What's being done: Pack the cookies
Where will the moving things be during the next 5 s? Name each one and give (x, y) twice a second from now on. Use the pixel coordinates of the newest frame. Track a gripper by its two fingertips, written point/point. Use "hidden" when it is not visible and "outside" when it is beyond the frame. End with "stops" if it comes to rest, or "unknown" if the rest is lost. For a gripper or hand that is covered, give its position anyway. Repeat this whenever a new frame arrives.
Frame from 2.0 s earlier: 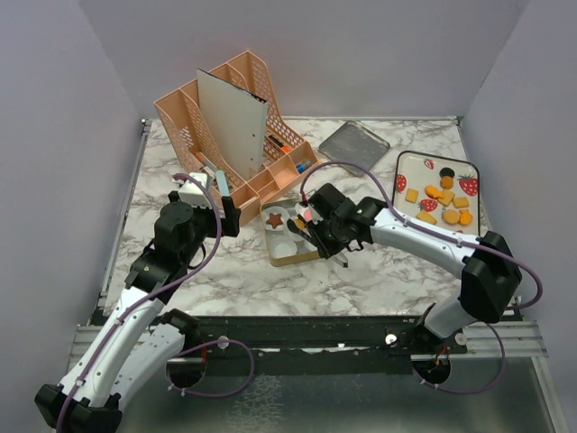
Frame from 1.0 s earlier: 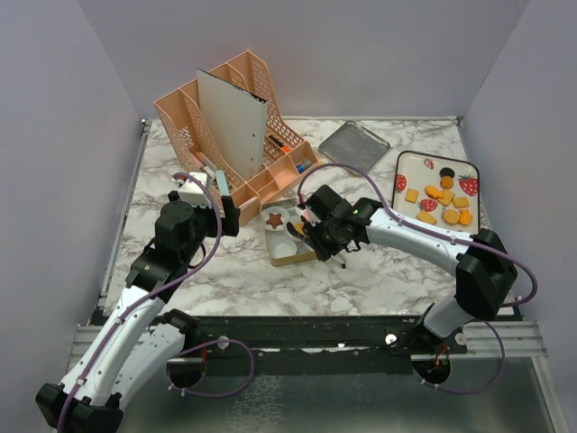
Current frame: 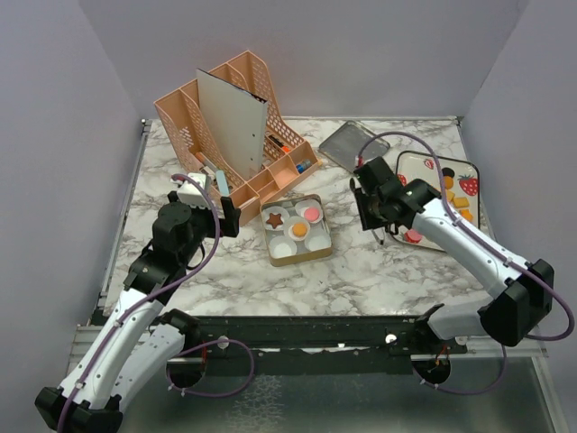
black-tipped metal tongs: (368, 212) (397, 218) (411, 240) (414, 241) (415, 242) (414, 244) (414, 244) (409, 228) (383, 226) (348, 240) (340, 249)
round pink cookie: (414, 235) (414, 235) hidden hidden hidden hidden hidden (403, 203) (370, 204) (329, 221) (320, 231)
robot's right gripper: (365, 222)/(376, 220) (397, 226)/(408, 227) (407, 245)/(420, 247) (409, 249)/(422, 251) (409, 252)/(421, 255) (407, 253)/(420, 256) (407, 254)/(417, 257) (405, 237)/(414, 239) (374, 236)/(382, 235) (344, 256)/(352, 253) (341, 261)/(348, 258)

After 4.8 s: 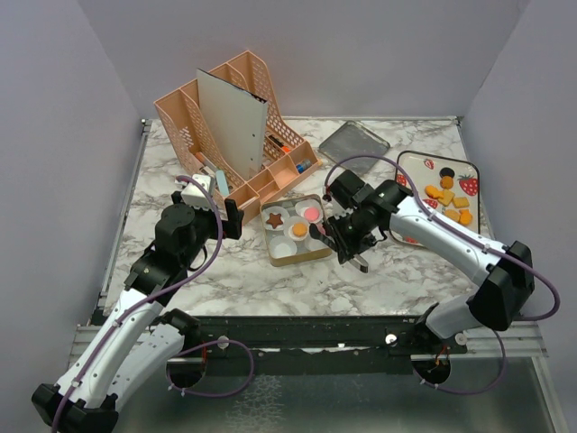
black-tipped metal tongs: (340, 248) (339, 250) (338, 251) (340, 237) (368, 230) (403, 225) (423, 222) (418, 208) (413, 201) stops
round pink cookie: (320, 230) (321, 234) (320, 238) stops
robot's right gripper: (341, 260)/(348, 257) (340, 263)/(347, 260) (339, 264)/(349, 259) (338, 253)/(347, 249) (368, 228)/(379, 226) (409, 231)/(420, 233) (418, 237)/(431, 241) (408, 223)/(420, 227) (404, 209)/(416, 213) (403, 213)/(414, 216) (404, 215)/(413, 217)

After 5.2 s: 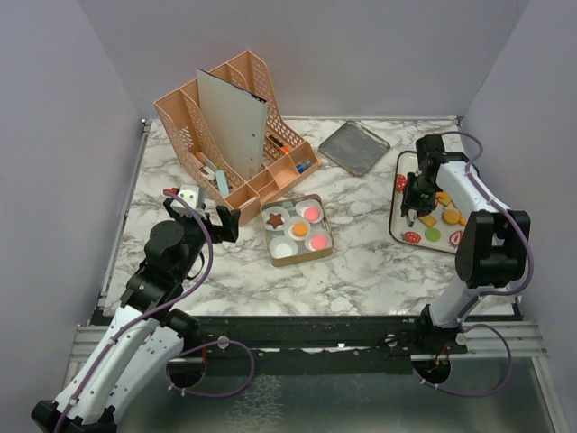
black-tipped metal tongs: (411, 205) (402, 199) (366, 207) (329, 234) (316, 254) (315, 259) (314, 257) (315, 248) (347, 230) (386, 241) (397, 246)
square yellow cookie: hidden hidden (351, 185) (303, 214) (288, 240) (284, 248) stops
robot's right gripper: (404, 214)/(413, 217) (400, 207)/(408, 209) (361, 218)/(369, 217) (331, 248)/(337, 244) (321, 267)/(326, 262) (319, 271)/(324, 266) (317, 271)/(324, 264) (316, 262)/(322, 255) (346, 238)/(355, 236) (383, 247)/(392, 249) (392, 252)/(401, 257)

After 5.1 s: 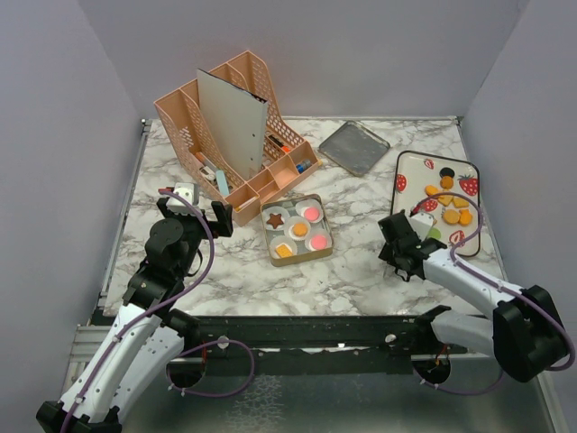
bear-print tin lid with silver underside: (354, 148) (354, 148) (354, 148) (354, 148) (354, 148) (356, 152) (359, 164) (362, 175) (358, 181) (343, 180) (330, 182)
robot's left gripper: (196, 202)/(230, 204) (196, 202)/(230, 204) (195, 202)/(229, 203) (194, 201)/(228, 203) (193, 201)/(227, 203) (195, 201)/(229, 203) (195, 201)/(229, 203) (194, 201)/(227, 202) (202, 202)/(233, 197) (235, 201)/(256, 190) (267, 191)/(286, 178)
robot's right gripper: (389, 253)/(402, 259) (384, 251)/(405, 261) (379, 217)/(408, 227) (344, 183)/(373, 182) (334, 165)/(354, 161) (338, 171)/(349, 169) (345, 189)/(347, 189) (340, 186)/(340, 186) (341, 184)/(341, 184) (333, 184)/(333, 184) (326, 192)/(326, 192)

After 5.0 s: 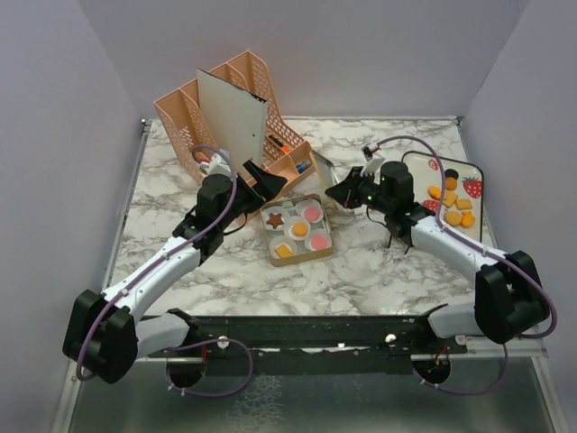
bear-print tin lid with silver underside: (331, 181) (319, 186) (314, 181) (310, 171) (301, 170) (289, 172) (288, 175) (286, 175) (284, 175) (289, 179) (290, 197)
robot's left gripper: (265, 191)/(285, 178) (287, 179)/(306, 168) (299, 182)/(312, 175) (303, 179)/(305, 178) (283, 181)/(285, 179) (274, 184)/(276, 182) (271, 187)/(273, 185) (257, 188)/(263, 182) (216, 185)/(235, 172) (220, 200)/(245, 188) (217, 219)/(238, 203)
robot's right gripper: (327, 191)/(327, 191) (316, 198)/(316, 198) (311, 201)/(311, 201) (308, 203)/(309, 202) (298, 213)/(315, 193) (284, 227)/(302, 204) (284, 215)/(294, 203) (288, 208)/(289, 206) (286, 204)/(288, 202) (304, 186)/(306, 185) (300, 219)/(301, 219)

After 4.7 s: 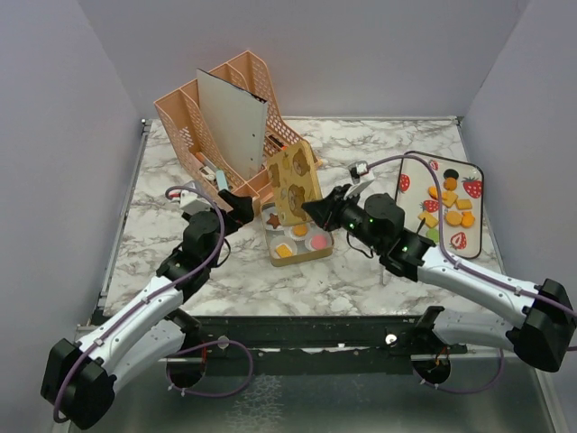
bear-print tin lid with silver underside: (294, 182) (286, 210) (288, 220) (290, 221) (293, 224) (297, 224) stops
robot's left gripper: (223, 209)/(248, 196) (222, 221)/(241, 205) (234, 228)/(253, 215) (247, 238)/(265, 226) (261, 234)/(278, 223) (265, 233)/(282, 222) (265, 229)/(283, 218) (261, 230)/(280, 221) (263, 239)/(280, 232) (263, 252)/(277, 246) (263, 252)/(277, 245)
robot's right gripper: (304, 203)/(306, 203) (296, 226)/(297, 226) (303, 229)/(304, 230) (305, 228)/(306, 228) (311, 231)/(316, 234) (316, 227)/(326, 230) (326, 228)/(341, 230) (330, 232)/(342, 232) (330, 235)/(340, 236) stops

